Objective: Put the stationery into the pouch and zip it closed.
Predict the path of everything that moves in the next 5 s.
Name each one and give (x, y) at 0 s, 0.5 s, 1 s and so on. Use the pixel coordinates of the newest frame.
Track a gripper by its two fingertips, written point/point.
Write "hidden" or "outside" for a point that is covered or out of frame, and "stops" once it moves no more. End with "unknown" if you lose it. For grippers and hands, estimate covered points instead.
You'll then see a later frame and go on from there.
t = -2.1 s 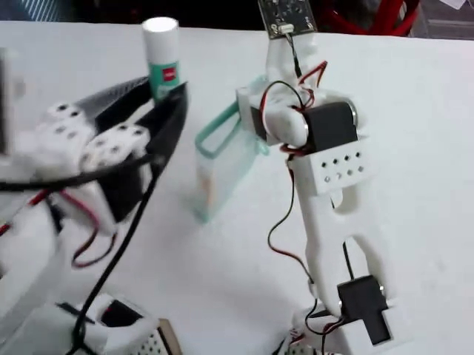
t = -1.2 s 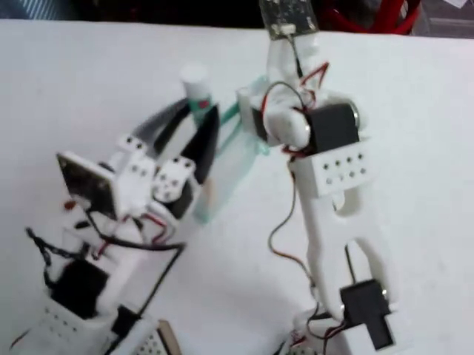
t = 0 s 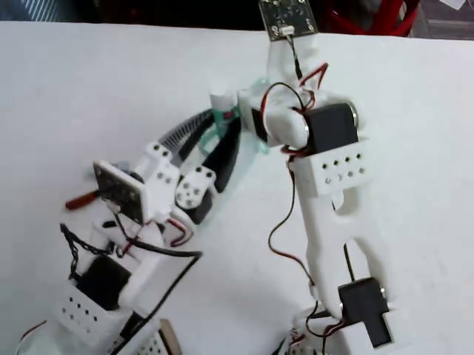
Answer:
white and green glue stick: (224, 113) (212, 98) (212, 88) (206, 83) (202, 84) (204, 86) (196, 90) (217, 100) (209, 90) (216, 97) (216, 115)
left gripper: (214, 109)/(240, 115) (202, 98)/(228, 104) (202, 89)/(226, 94) (196, 86)/(220, 90) (193, 87)/(217, 92) (196, 89)/(218, 93) (187, 95)/(210, 101) (208, 104)/(231, 108) (198, 97)/(217, 100) (190, 104)/(202, 104) (164, 115)/(187, 115)
right gripper: (250, 96)/(256, 103) (250, 96)/(256, 103) (249, 96)/(255, 103) (250, 98)/(256, 105) (251, 100)/(257, 107) (242, 101)/(248, 107) (236, 92)/(241, 98) (240, 89)/(246, 96) (240, 89)/(246, 96) (240, 90)/(246, 97) (242, 93)/(248, 99)

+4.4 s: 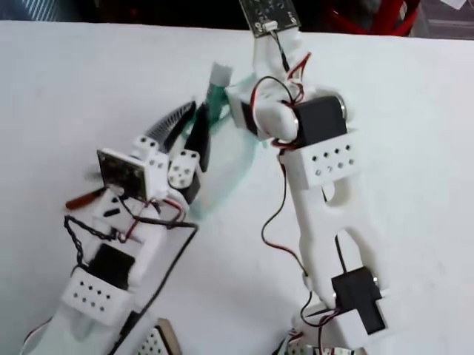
white and green glue stick: (216, 94) (216, 111) (216, 129) hidden hidden hidden hidden hidden hidden hidden hidden
light blue eraser: (107, 169) hidden hidden (107, 169) hidden hidden (107, 169) (107, 169) (106, 165) (105, 160) (104, 154)
left gripper: (195, 101)/(205, 102) (169, 112)/(190, 113) (144, 124)/(175, 124) (148, 131)/(183, 132) (114, 127)/(154, 133) (100, 142)/(133, 151) (99, 158)/(120, 171) (97, 156)/(108, 176) (96, 153)/(105, 173) (96, 150)/(103, 168) (96, 146)/(101, 164)
right gripper: (240, 89)/(246, 96) (242, 92)/(248, 99) (244, 95)/(250, 102) (232, 90)/(238, 98) (241, 96)/(247, 102) (245, 98)/(251, 104) stops

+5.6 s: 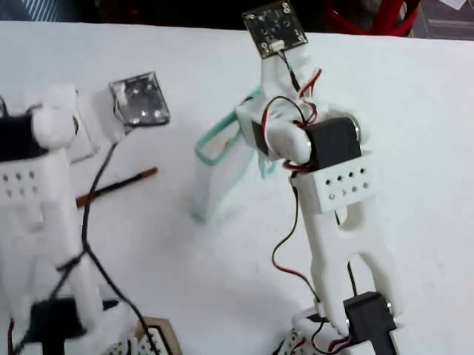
light blue eraser: hidden (113, 116) (187, 89) (201, 98) (216, 107) (223, 112) (219, 109) (215, 107) (215, 107) (215, 107) (220, 110)
left gripper: (80, 129)/(92, 143) (104, 106)/(124, 119) (178, 90)/(203, 92) (192, 98)/(217, 101) (206, 106)/(231, 109) (213, 109)/(237, 114) (209, 107)/(233, 112) (205, 104)/(229, 109) (205, 104)/(229, 109) (205, 103)/(229, 108) (210, 106)/(234, 111)

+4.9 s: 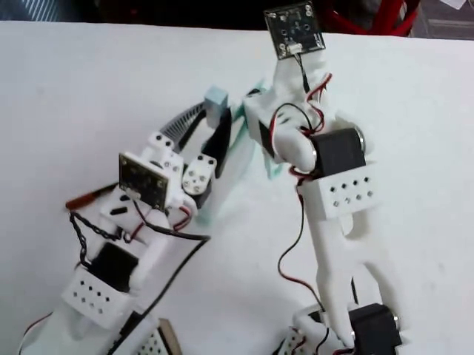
light blue eraser: (215, 106) (238, 123) (233, 113) (225, 117) hidden hidden hidden hidden hidden hidden hidden
black pen with red-brown ends: (112, 189) (112, 189) (112, 189) (112, 189) hidden (112, 189) (112, 189) (112, 189) (110, 180) (99, 139) (101, 123)
left gripper: (205, 103)/(230, 107) (228, 120)/(253, 125) (224, 109)/(247, 115) (217, 113)/(250, 121) (136, 119)/(181, 127) (78, 146)/(128, 148) (95, 156)/(126, 173) (112, 167)/(124, 198) (112, 170)/(119, 185) (100, 132)/(112, 146) (98, 113)/(114, 121)

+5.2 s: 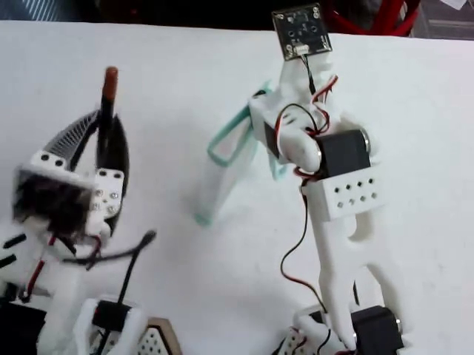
translucent pouch with teal zipper: (230, 154) (230, 154) (233, 154) (236, 153) (238, 153) (238, 154) (228, 152) (220, 153) (216, 157) (214, 156) (212, 155)
black pen with red-brown ends: (106, 124) (193, 88) (208, 90) (223, 91) (235, 108) (241, 147) (230, 151) (207, 153) (197, 154) (198, 155) (201, 156)
left gripper: (100, 110)/(116, 115) (184, 81)/(205, 82) (201, 83)/(219, 85) (217, 86)/(232, 88) (218, 101)/(237, 108) (193, 135)/(230, 154) (209, 155)/(244, 174) (186, 145)/(225, 157) (177, 148)/(221, 154) stops
right gripper: (259, 94)/(265, 101) (259, 94)/(265, 101) (263, 93)/(269, 100) (267, 91)/(273, 98) (271, 90)/(277, 98) (273, 90)/(279, 98) (251, 88)/(257, 95) (236, 100)/(242, 107) (227, 109)/(233, 116) (221, 112)/(227, 118) (216, 113)/(223, 119)

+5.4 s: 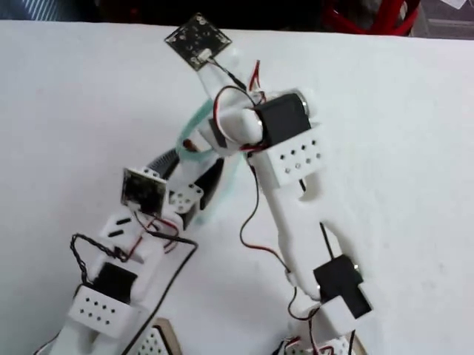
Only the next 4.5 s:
translucent pouch with teal zipper: (211, 154) (209, 92) (235, 94) (247, 88) (242, 92) (269, 91) (259, 94) (263, 101) (270, 103) (327, 87)
black pen with red-brown ends: (203, 156) (207, 122) (234, 104) (249, 92) (242, 114) (267, 118) (261, 123) (267, 116) (270, 117) (313, 103)
left gripper: (181, 148)/(224, 158) (144, 135)/(184, 132) (141, 133)/(181, 129) stops
right gripper: (213, 115)/(219, 120) (227, 72)/(235, 77) (278, 52)/(285, 56) (298, 46)/(306, 51) (262, 57)/(270, 61) (274, 54)/(282, 57) (262, 62)/(270, 65) (290, 58)/(298, 61) (295, 58)/(302, 62) (368, 50)/(375, 56)

